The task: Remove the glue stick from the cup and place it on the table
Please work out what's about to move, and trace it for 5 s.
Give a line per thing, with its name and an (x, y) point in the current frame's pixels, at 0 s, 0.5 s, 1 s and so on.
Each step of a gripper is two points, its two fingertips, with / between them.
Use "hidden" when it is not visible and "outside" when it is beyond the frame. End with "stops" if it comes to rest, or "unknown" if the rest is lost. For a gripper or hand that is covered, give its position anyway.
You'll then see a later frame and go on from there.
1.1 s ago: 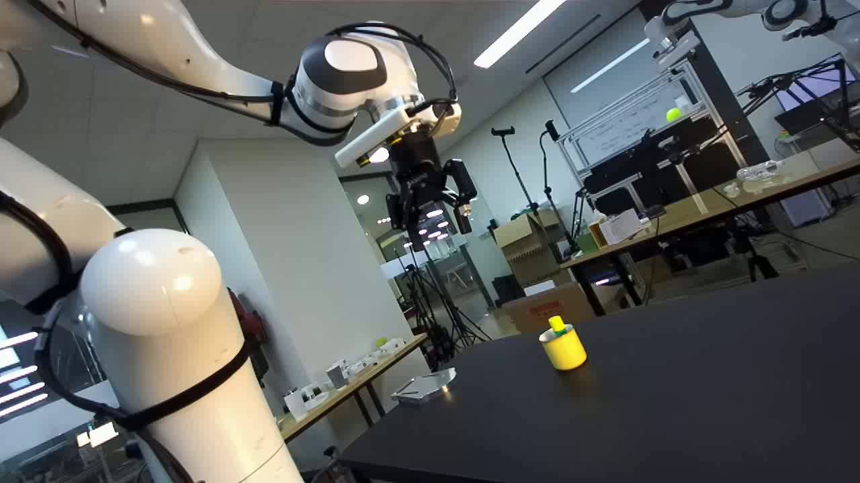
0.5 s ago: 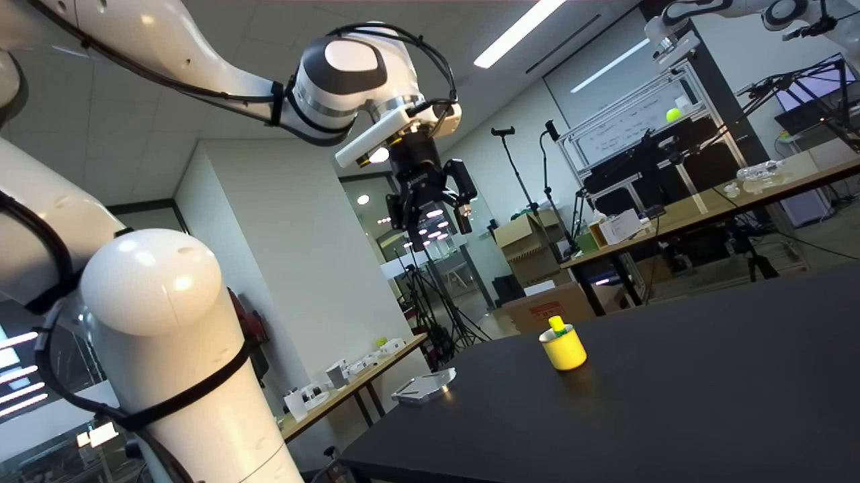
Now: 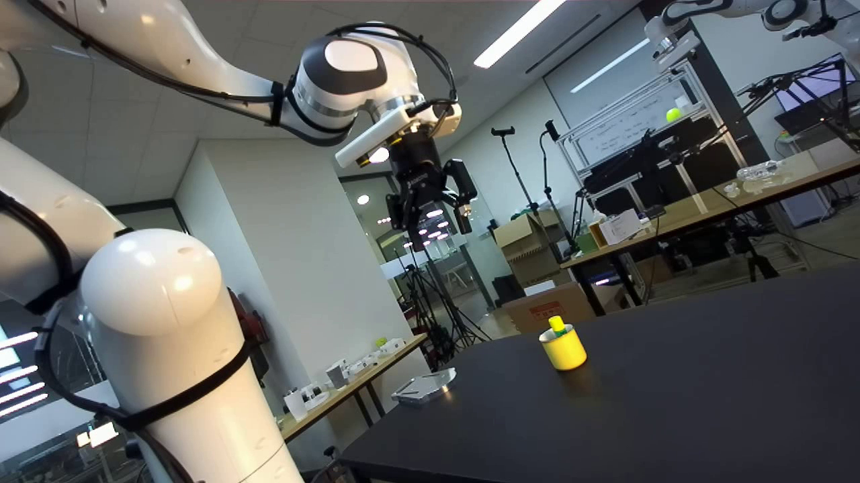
gripper: (467, 231)/(424, 249) (467, 231)/(424, 249) (496, 226)/(452, 245) (541, 236)/(497, 255) (545, 238)/(509, 257) (548, 237)/(512, 257) (548, 237)/(512, 257) (563, 226)/(530, 247) (565, 260)/(533, 275) (566, 283)/(535, 296) (569, 301)/(538, 312)

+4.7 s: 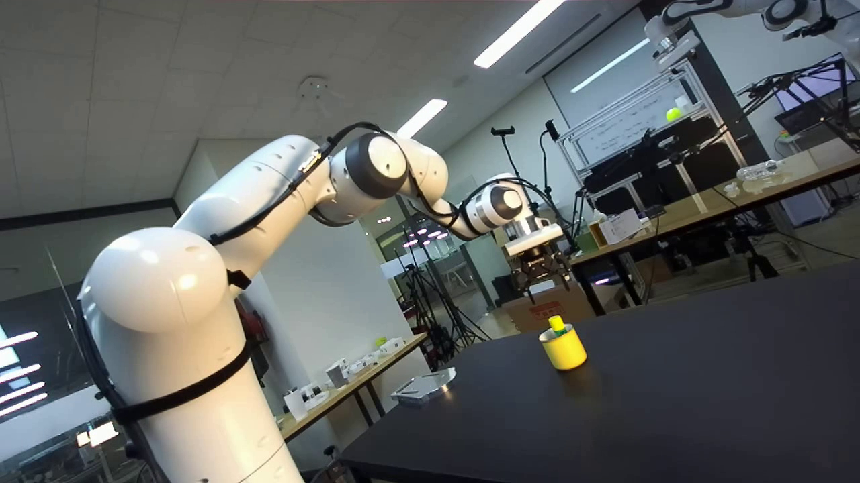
green and yellow glue stick: (564, 339) (564, 339) (564, 339) (564, 339) (562, 330) (566, 276) (621, 250) (700, 245) (744, 275) (776, 311) (795, 325)
gripper: (567, 290)/(536, 302) (571, 305)/(539, 316) (573, 313)/(541, 324) (569, 319)/(547, 327) (561, 323)/(549, 326) (563, 264)/(551, 269) (607, 201)/(594, 209) (701, 208)/(681, 217) (754, 254)/(729, 261) (777, 287)/(751, 294) (798, 302)/(770, 307)

